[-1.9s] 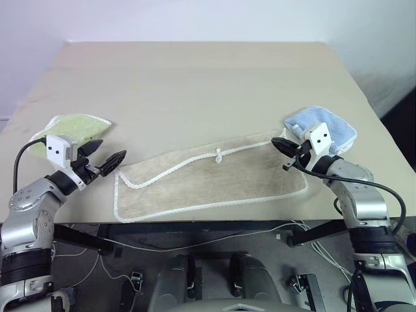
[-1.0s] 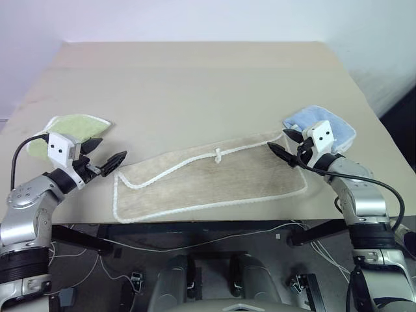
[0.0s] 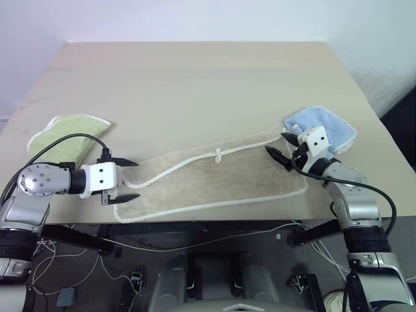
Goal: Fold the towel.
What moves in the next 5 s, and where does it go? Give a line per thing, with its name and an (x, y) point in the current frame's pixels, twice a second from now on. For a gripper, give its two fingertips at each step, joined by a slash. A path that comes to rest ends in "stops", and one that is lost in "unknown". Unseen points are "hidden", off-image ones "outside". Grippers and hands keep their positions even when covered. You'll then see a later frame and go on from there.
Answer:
beige towel: (213, 177) (213, 177) (213, 177) (213, 177) (213, 177) (213, 177) (212, 176) (203, 121) (202, 99) (207, 150) (191, 151)
left gripper: (139, 164)/(140, 195) (140, 169)/(141, 179) (140, 168)/(142, 172) (140, 168)/(142, 173) (140, 169)/(142, 173) (140, 168)/(142, 174) (140, 162)/(142, 166) (115, 84)/(119, 88) (95, 103)/(98, 105) (105, 169)/(108, 172) (107, 151)/(109, 153)
right gripper: (281, 133)/(265, 146) (284, 130)/(269, 145) (280, 123)/(271, 142) (281, 121)/(277, 142) (282, 121)/(281, 143) (276, 130)/(277, 142) (275, 133)/(277, 138) (291, 73)/(291, 78) (301, 99)/(301, 102) (307, 157)/(308, 161) (274, 127)/(274, 131)

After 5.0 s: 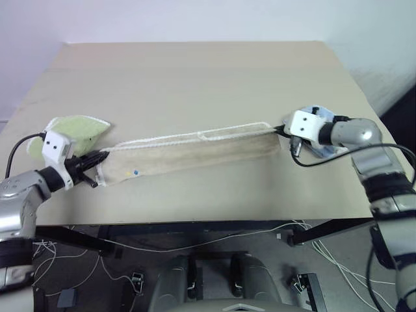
beige towel: (191, 151) (192, 150) (192, 150) (192, 150) (191, 150) (194, 149) (216, 144) (215, 145) (205, 148) stops
left gripper: (107, 151)/(109, 153) (110, 144)/(119, 149) (93, 135)/(116, 145) (121, 141)/(142, 159) (150, 154)/(165, 177) (159, 161)/(173, 185) (163, 163)/(177, 186) (167, 163)/(181, 186) (168, 165)/(182, 188) stops
right gripper: (274, 127)/(274, 131) (271, 116)/(268, 126) (285, 99)/(270, 118) (273, 132)/(271, 140) (261, 133)/(270, 151) (264, 133)/(269, 145) (289, 125)/(291, 132) (264, 134)/(264, 139) (232, 149)/(231, 153) (239, 147)/(238, 150) (232, 152)/(230, 155)

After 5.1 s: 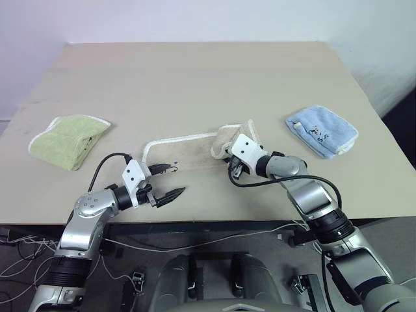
beige towel: (205, 148) (205, 148) (205, 148) (205, 147) (204, 146) (205, 145) (203, 146) (204, 147) (205, 147) (216, 149) (215, 148)
left gripper: (171, 166)/(185, 188) (171, 167)/(185, 190) (172, 165)/(186, 188) (170, 166)/(185, 188) (170, 166)/(185, 189) (169, 167)/(184, 189) (160, 160)/(178, 178) (151, 160)/(163, 170) (147, 164)/(151, 171) (156, 155)/(156, 163) (160, 152)/(157, 167)
right gripper: (226, 156)/(224, 159) (241, 132)/(232, 152) (263, 137)/(259, 143) (243, 132)/(242, 135) (221, 122)/(219, 125) (227, 114)/(225, 117) (236, 128)/(233, 132) (234, 128)/(231, 131) (234, 122)/(231, 125) (237, 108)/(234, 112) (237, 108)/(234, 112)

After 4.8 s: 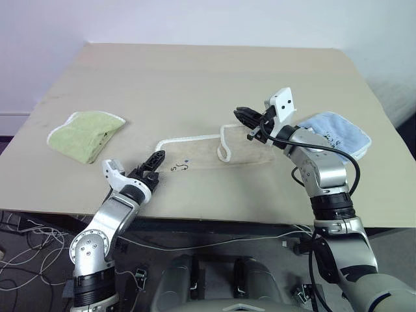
beige towel: (218, 149) (210, 147) (178, 143) (185, 143) (190, 143) (190, 144) (190, 145) (191, 147) (192, 146) (189, 147) (187, 146)
left gripper: (163, 151)/(158, 172) (157, 154)/(156, 161) (120, 127)/(121, 132) (182, 151)/(185, 154) (199, 155)/(209, 161) (182, 142)/(196, 149) (162, 134)/(175, 137) (151, 142)/(161, 146) (120, 141)/(129, 146) (124, 146)/(134, 151) (129, 146)/(138, 151)
right gripper: (237, 107)/(233, 111) (238, 109)/(235, 113) (239, 109)/(236, 113) (241, 112)/(238, 116) (242, 114)/(239, 117) (230, 120)/(228, 123) (209, 134)/(207, 136) (211, 140)/(210, 142) (213, 131)/(215, 135) (198, 144)/(203, 151) (197, 144)/(200, 149)

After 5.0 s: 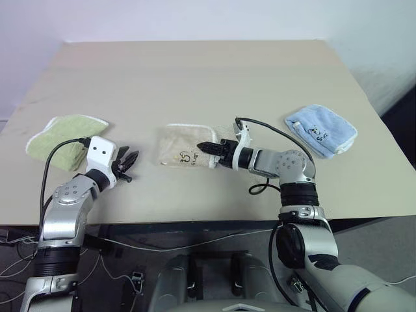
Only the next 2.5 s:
beige towel: (187, 146) (231, 108) (330, 114) (334, 118) (332, 118) (338, 119)
left gripper: (129, 146)/(138, 151) (134, 146)/(144, 150) (155, 143)/(163, 148) (160, 146)/(169, 151) (158, 138)/(167, 143) (140, 140)/(150, 144)
right gripper: (197, 144)/(200, 149) (241, 106)/(244, 111) (337, 116)/(340, 122) (342, 113)/(344, 126) (361, 109)/(359, 127) (290, 109)/(269, 125)

